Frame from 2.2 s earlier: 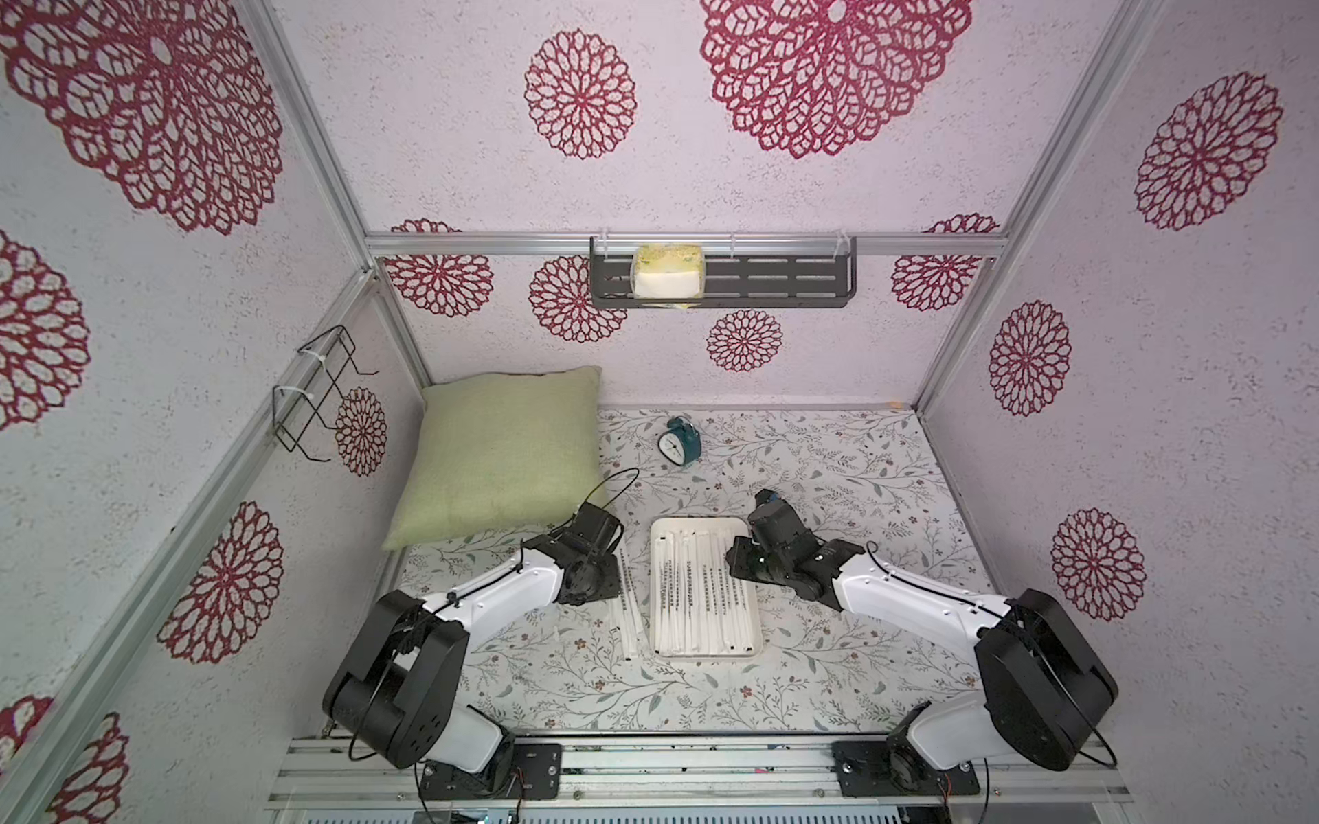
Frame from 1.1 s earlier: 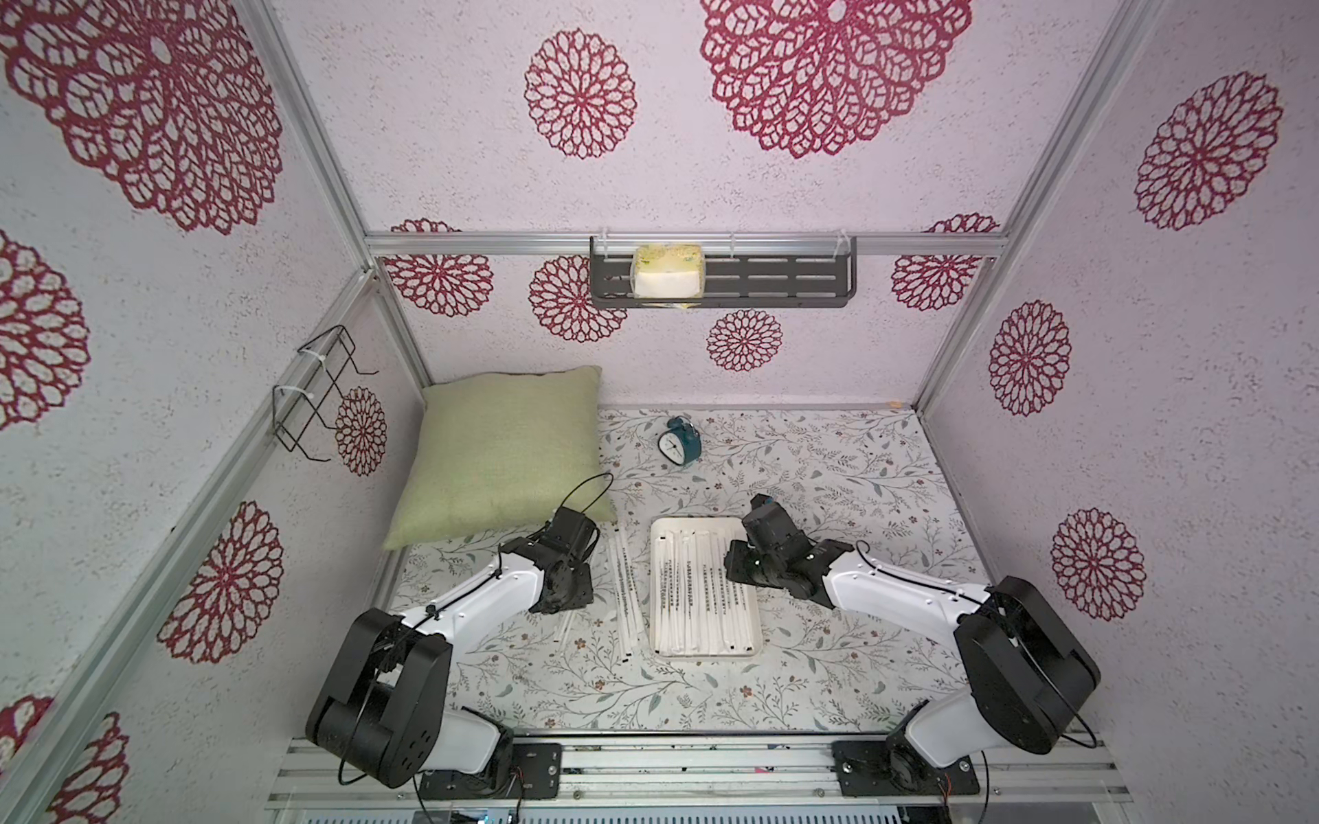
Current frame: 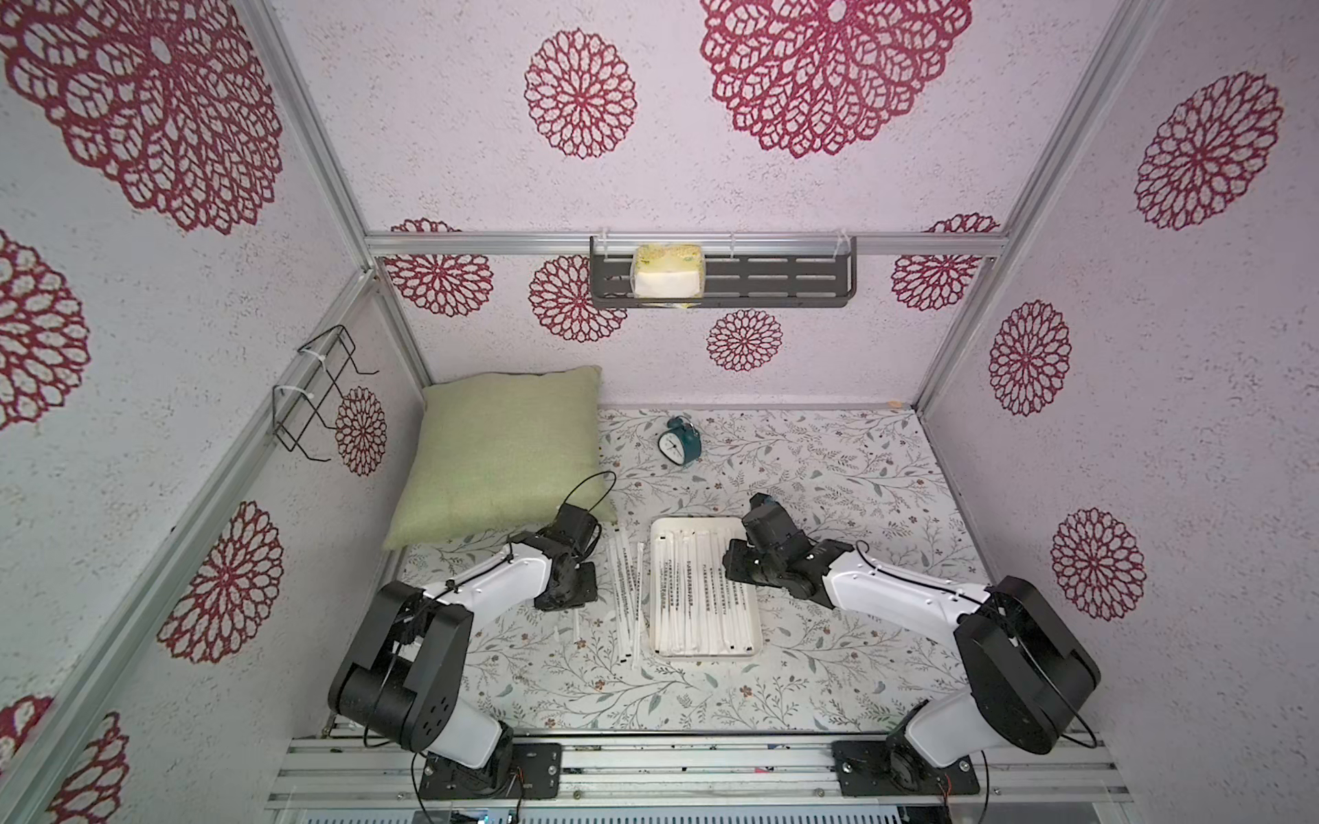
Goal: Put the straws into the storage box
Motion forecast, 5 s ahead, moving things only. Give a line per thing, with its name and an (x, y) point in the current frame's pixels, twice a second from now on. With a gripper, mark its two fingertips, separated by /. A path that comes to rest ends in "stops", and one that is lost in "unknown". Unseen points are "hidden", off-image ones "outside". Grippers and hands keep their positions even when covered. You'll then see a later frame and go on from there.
paper-wrapped straw: (571, 606) (638, 597) (685, 594) (702, 600) stops
paper-wrapped straw: (624, 591) (624, 591) (624, 591) (624, 591) (624, 591) (621, 594) (603, 610) (595, 619) (594, 620) (609, 603) (676, 592)
robot's left gripper: (575, 599)/(579, 598) (611, 594)/(613, 594) (712, 579)/(713, 579) (713, 594)/(720, 593) (690, 577)/(707, 576) (595, 594)/(617, 589) (600, 605)/(610, 603) (585, 603)/(603, 600) (588, 616)/(593, 616) (603, 575)/(605, 574) (702, 561)/(705, 561)
robot's right gripper: (723, 561)/(731, 563) (723, 561)/(731, 563) (756, 536)/(764, 539) (759, 549)/(767, 552) (758, 550)/(765, 553) (722, 571)/(730, 572) (720, 567)/(728, 568) (718, 565)/(726, 566) (717, 564)/(725, 565) (709, 565)/(716, 566) (738, 524)/(744, 526)

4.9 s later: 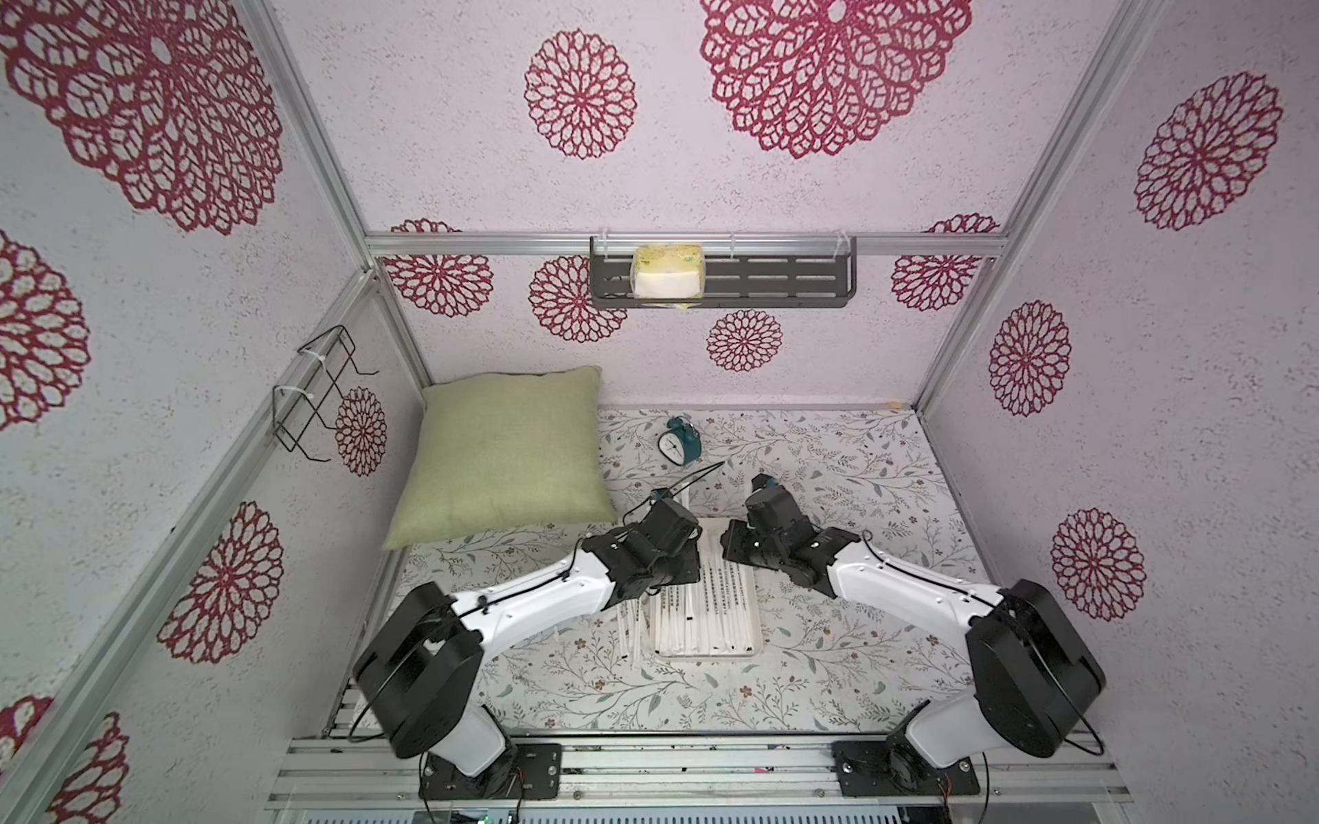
paper-wrapped straw: (624, 614) (624, 614) (624, 614) (624, 614) (624, 614) (624, 614) (624, 614) (623, 614) (638, 605) (659, 592) (716, 578)
robot's left gripper: (688, 561)/(691, 561) (709, 579)/(712, 578) (700, 585)/(709, 584) (678, 567)/(692, 565) (590, 591)/(612, 585) (591, 589)/(613, 583) (598, 580)/(622, 574) (607, 592)/(624, 588) (601, 603)/(604, 603) (617, 572)/(619, 572) (731, 544)/(734, 544)
robot's right gripper: (722, 539)/(727, 540) (755, 537)/(761, 540) (753, 542)/(759, 544) (748, 546)/(753, 548) (701, 551)/(705, 551) (696, 554)/(700, 554) (699, 531)/(703, 532) (704, 544)/(709, 545) (704, 539)/(709, 540) (708, 533)/(713, 534) (769, 518)/(774, 520)

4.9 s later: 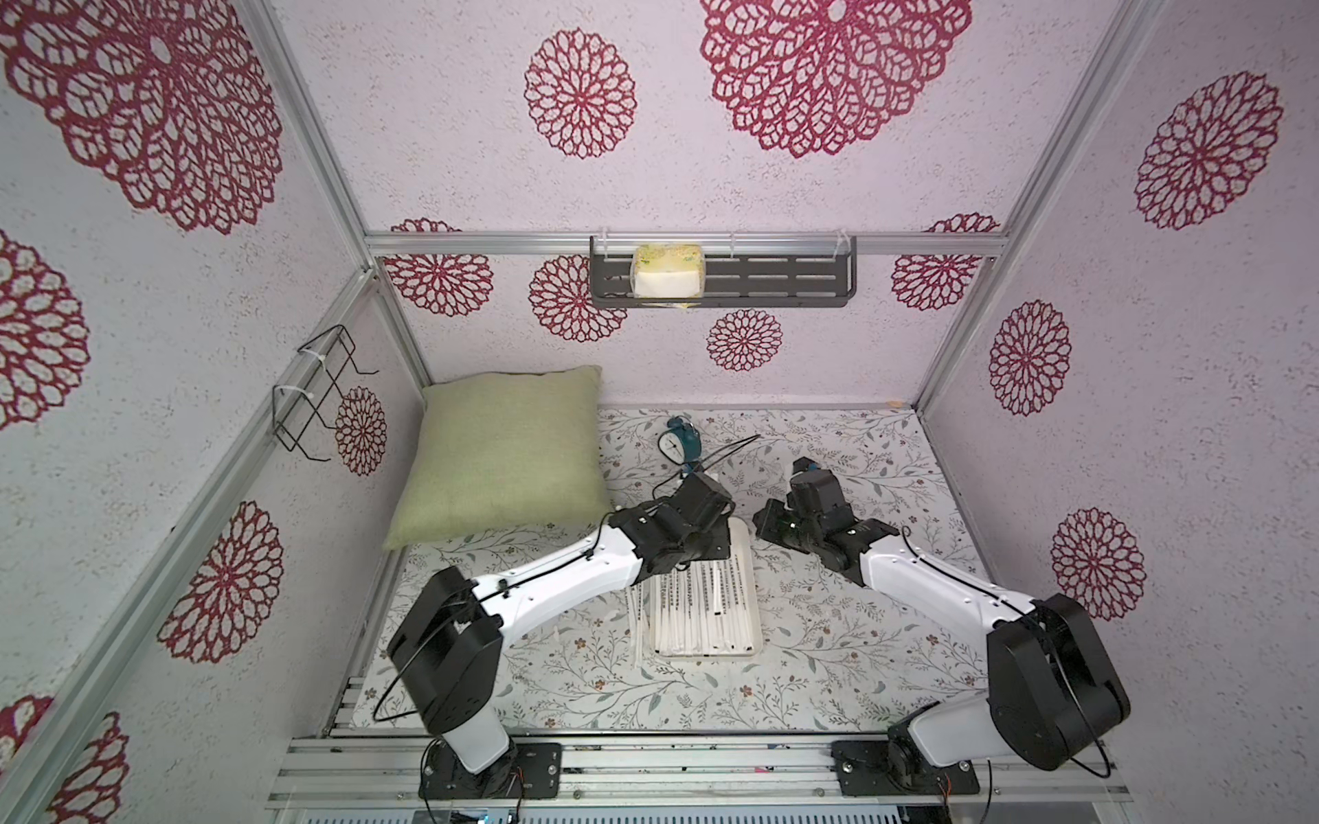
paper-wrapped straw: (629, 589) (629, 589) (629, 589) (629, 589) (629, 589) (627, 597) (606, 624) (705, 573) (712, 586) stops
robot's left gripper: (716, 536)/(718, 536) (736, 568)/(738, 568) (722, 580)/(734, 579) (695, 555)/(717, 553) (603, 581)/(624, 578) (612, 580)/(628, 578) (601, 596)/(604, 596) (699, 528)/(701, 528) (724, 572)/(728, 572) (723, 573)/(736, 572) (633, 530)/(651, 526)
robot's right gripper: (754, 518)/(759, 520) (792, 527)/(797, 530) (781, 529)/(786, 531) (759, 543)/(764, 545) (730, 552)/(736, 554) (729, 552)/(735, 553) (727, 552)/(733, 554) (775, 530)/(780, 533) (786, 529)/(792, 532) (781, 531)/(787, 533) (733, 530)/(740, 531)

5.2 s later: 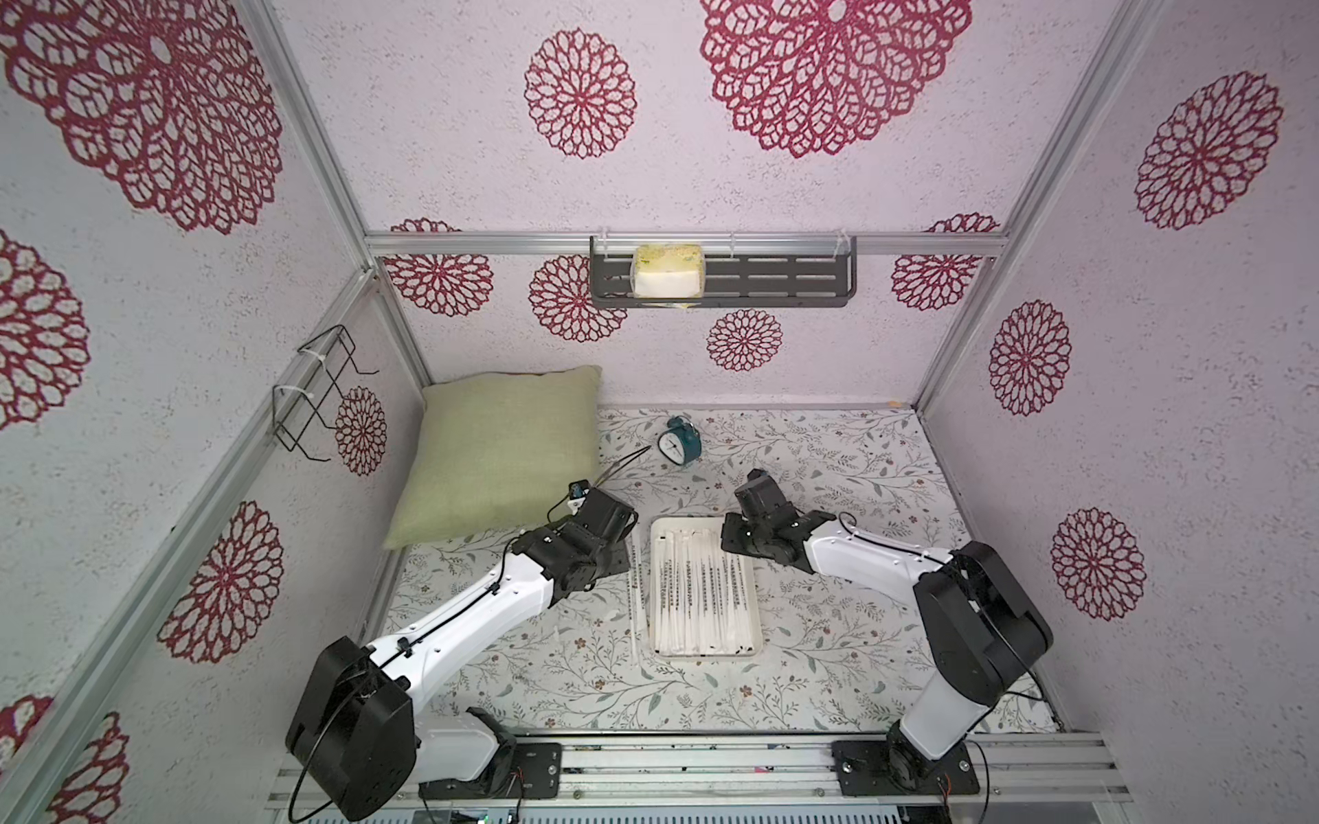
paper-wrapped straw: (635, 614) (635, 614) (635, 614) (635, 614) (634, 613) (632, 612) (657, 607) (714, 597) stops
robot's left gripper: (597, 554)/(616, 550) (596, 562)/(615, 557) (590, 560)/(609, 555) (618, 586)/(637, 583) (622, 587)/(633, 585) (617, 594)/(619, 594) (717, 542)/(718, 542) (727, 569)/(735, 568) (645, 536)/(670, 532) (494, 588)/(521, 570) (481, 591)/(508, 572)
robot's right gripper: (725, 535)/(732, 536) (722, 539)/(724, 539) (718, 537)/(722, 537) (743, 529)/(750, 530) (743, 533)/(750, 535) (741, 531)/(748, 533) (778, 521)/(784, 523) (787, 530)/(793, 533) (741, 552)/(751, 554) (620, 564)/(632, 561) (628, 571)/(641, 568)

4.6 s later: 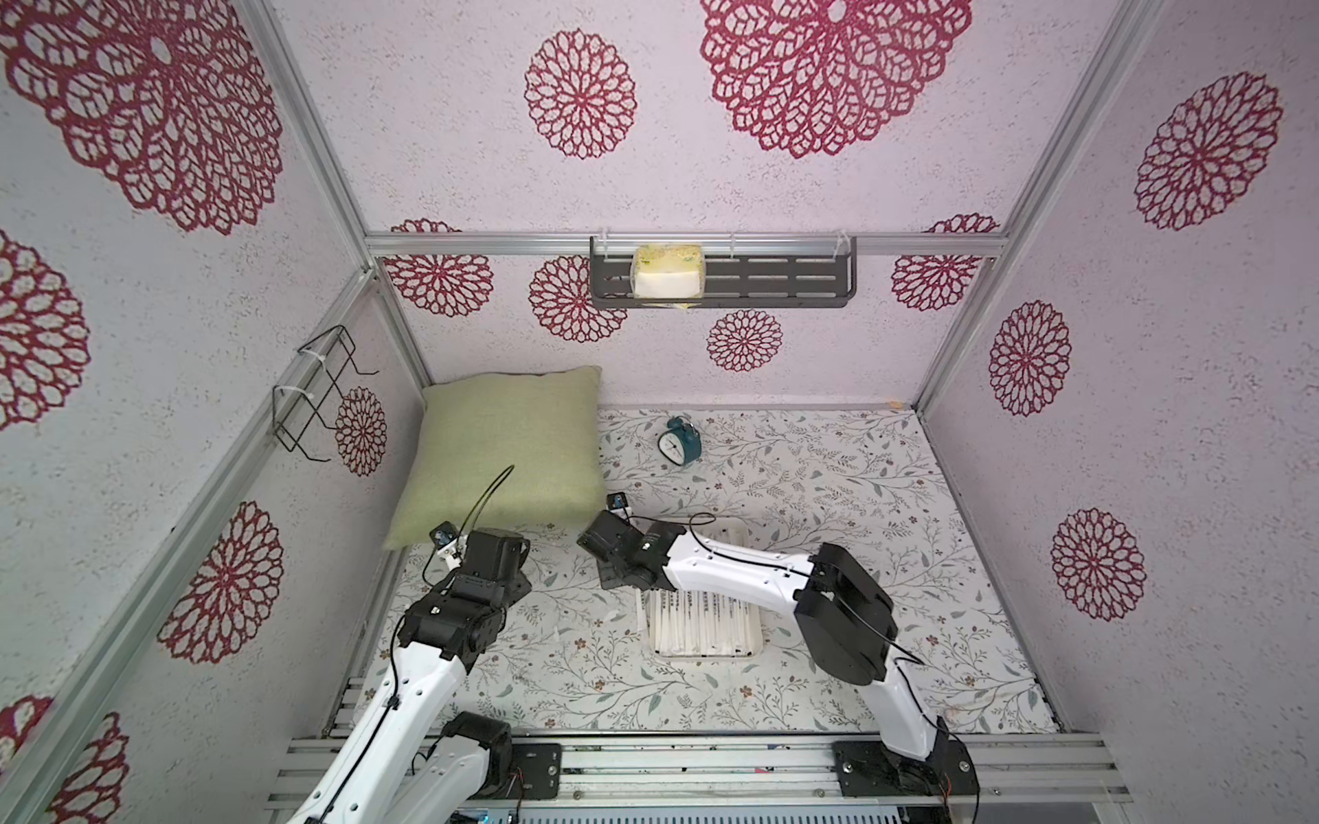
robot's left gripper: (483, 589)/(510, 569) (482, 592)/(510, 572) (531, 585)/(559, 572) (614, 573)/(635, 568) (622, 571)/(641, 568) (617, 570)/(630, 569) (616, 571)/(637, 569) (627, 572)/(640, 571) (619, 577)/(633, 577) (622, 583)/(624, 583) (685, 533)/(686, 533)
robot's right gripper: (617, 561)/(628, 559) (627, 570)/(640, 567) (641, 535)/(657, 535) (743, 532)/(758, 536) (748, 546)/(771, 550) (751, 560)/(772, 563) (753, 559)/(774, 562) (754, 555)/(775, 558) (753, 554)/(773, 557) (752, 554)/(772, 557) (761, 548)/(782, 551)

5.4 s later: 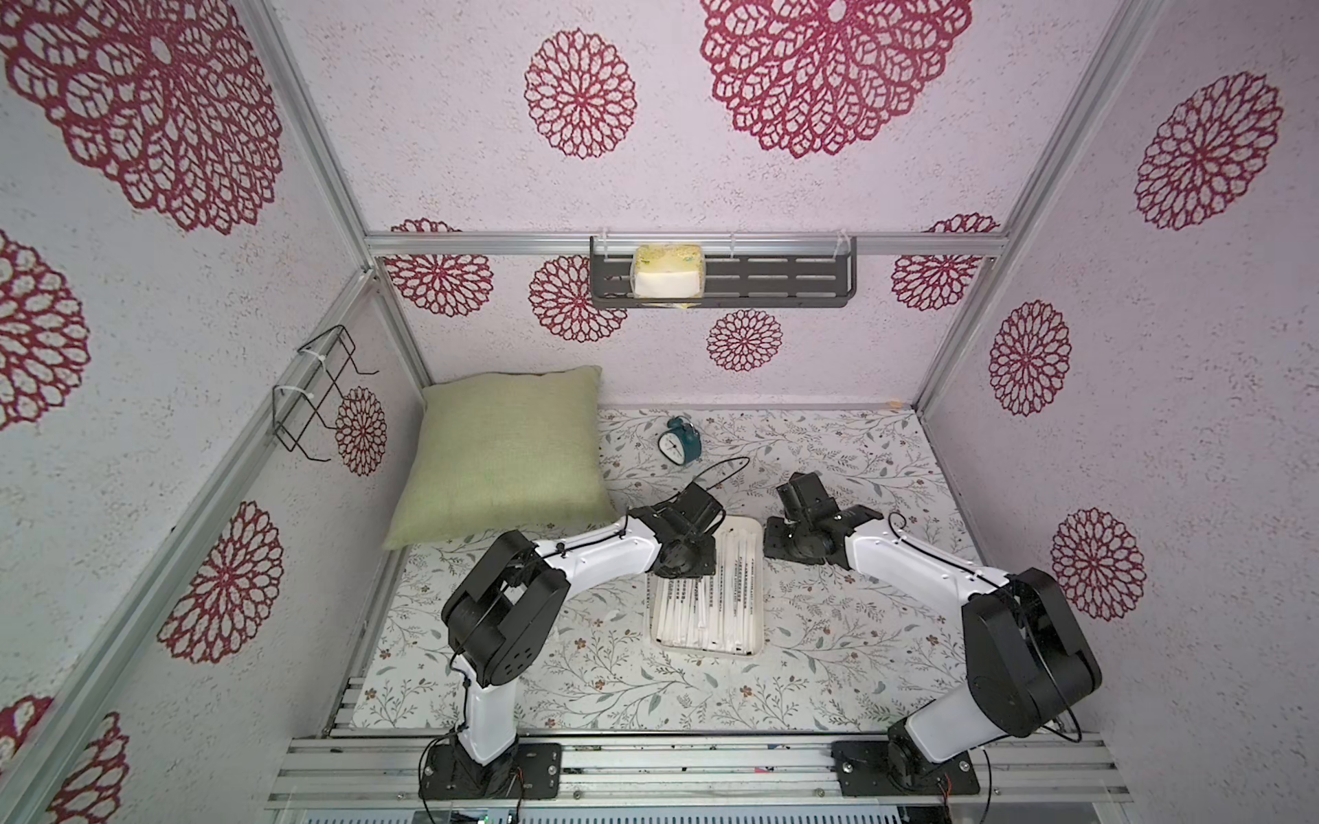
paper-wrapped straw: (645, 597) (645, 597) (645, 597) (645, 597) (645, 597) (642, 598) (640, 595) (667, 571) (713, 587) (713, 587) (693, 590)
robot's left gripper: (700, 566)/(702, 566) (692, 569)/(701, 569) (686, 540)/(702, 539) (698, 551)/(702, 551) (677, 527)/(690, 526) (637, 560)/(655, 558) (639, 567)/(643, 567) (686, 520)/(687, 520) (726, 565)/(734, 564) (700, 531)/(719, 530) (611, 535)/(631, 531)
robot's right gripper: (765, 542)/(785, 546) (765, 542)/(785, 545) (765, 541)/(785, 545) (765, 541)/(785, 545) (764, 541)/(784, 545) (762, 545)/(781, 549) (762, 545)/(781, 549) (764, 544)/(783, 548) (772, 546)/(792, 550) (766, 563)/(782, 568) (731, 571)/(742, 574)

